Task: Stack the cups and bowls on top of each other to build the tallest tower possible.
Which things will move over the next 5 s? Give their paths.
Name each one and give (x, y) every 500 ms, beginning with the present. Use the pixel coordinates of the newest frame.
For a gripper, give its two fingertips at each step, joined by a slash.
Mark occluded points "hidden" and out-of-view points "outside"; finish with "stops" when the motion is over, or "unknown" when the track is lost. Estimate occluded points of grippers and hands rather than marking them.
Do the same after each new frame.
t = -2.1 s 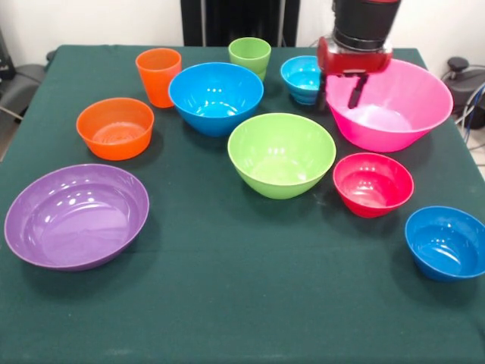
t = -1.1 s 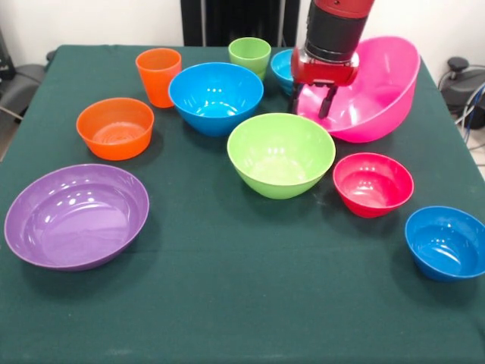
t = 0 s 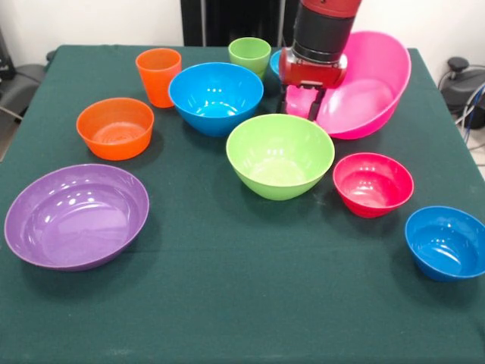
large pink bowl: (351, 88) (358, 96) (358, 98) stops
gripper: (310, 121)/(287, 118) (322, 116)/(298, 113) (343, 108)/(318, 106) (341, 111)/(315, 108) (333, 117)/(307, 114) (335, 117)/(310, 115) (335, 117)/(310, 115) (338, 120)/(312, 118) stops

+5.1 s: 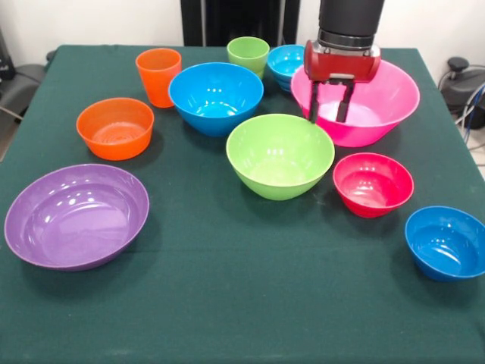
large pink bowl: (355, 101) (402, 143) (402, 141) (402, 140) (403, 139) (405, 137) (405, 131) (403, 128) (371, 117) (356, 105) (359, 114)
small red bowl: (373, 185) (362, 218) stops
gripper: (341, 123)/(316, 121) (336, 126)/(336, 126) (335, 130)/(335, 130) (337, 131)/(337, 131) (337, 131)/(337, 131) (341, 124)/(341, 124) (346, 107)/(346, 107) (356, 96)/(356, 96) (350, 62)/(350, 62) (357, 38)/(357, 38) (357, 37)/(357, 37)

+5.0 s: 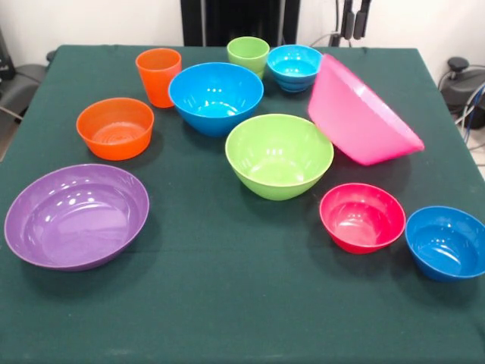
gripper: (357, 37)/(357, 37) (356, 47)/(356, 47) (361, 96)/(361, 96) (342, 117)/(342, 117) (331, 118)/(331, 118) (336, 113)/(336, 113) (341, 104)/(341, 104) (343, 101)/(343, 101) (344, 99)/(344, 99) (348, 97)/(348, 97) (355, 90)/(346, 89)

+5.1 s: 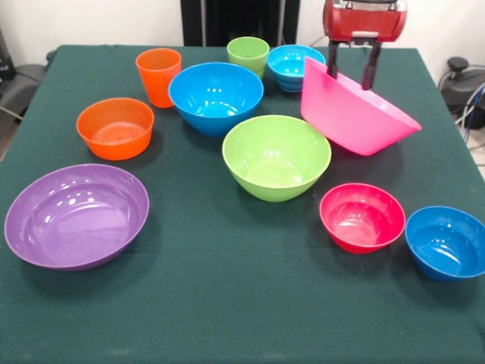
gripper: (358, 89)/(346, 89) (368, 88)/(340, 87) (370, 82)/(341, 80) (372, 48)/(343, 46) (372, 43)/(342, 40) (366, 64)/(337, 63) (364, 93)/(336, 92) (363, 93)/(336, 93) (373, 77)/(345, 77) (368, 57)/(339, 56) (323, 68)/(294, 66)

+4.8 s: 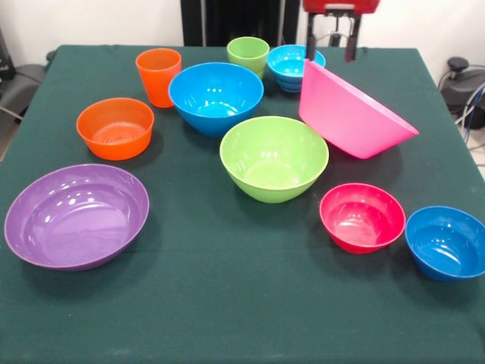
large pink bowl: (352, 111) (354, 111) (353, 118) (353, 118) (353, 118) (353, 118) (354, 119) (353, 123) (354, 127) (341, 128) (328, 113)
green bowl: (274, 158) (272, 160) (262, 164) (262, 164) (262, 164) (262, 164) (262, 164) (252, 159) (246, 155) (233, 157) (221, 158)
gripper: (346, 61)/(317, 60) (315, 73)/(286, 71) (331, 86)/(303, 84) (330, 90)/(302, 88) (306, 103)/(279, 100) (300, 115)/(274, 113) (312, 133)/(287, 131) (299, 137)/(292, 137) (298, 137)/(291, 137) (296, 124)/(293, 123) (279, 86)/(279, 86)

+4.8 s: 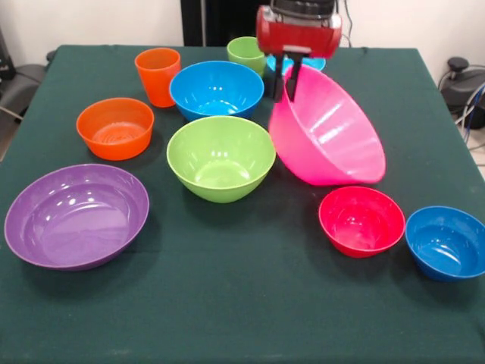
large pink bowl: (326, 127) (330, 99) (349, 81) (357, 83) (357, 84) (352, 87) (355, 87) (348, 84) (321, 77) (324, 65) (338, 65)
gripper: (286, 102)/(286, 102) (285, 68)/(285, 68) (312, 49)/(312, 49) (316, 53)/(316, 53) (312, 58)/(312, 58) (302, 64)/(302, 64) (305, 64)/(305, 64) (294, 61)/(294, 61) (259, 52)/(259, 52) (263, 42)/(263, 42) (277, 42)/(277, 42)

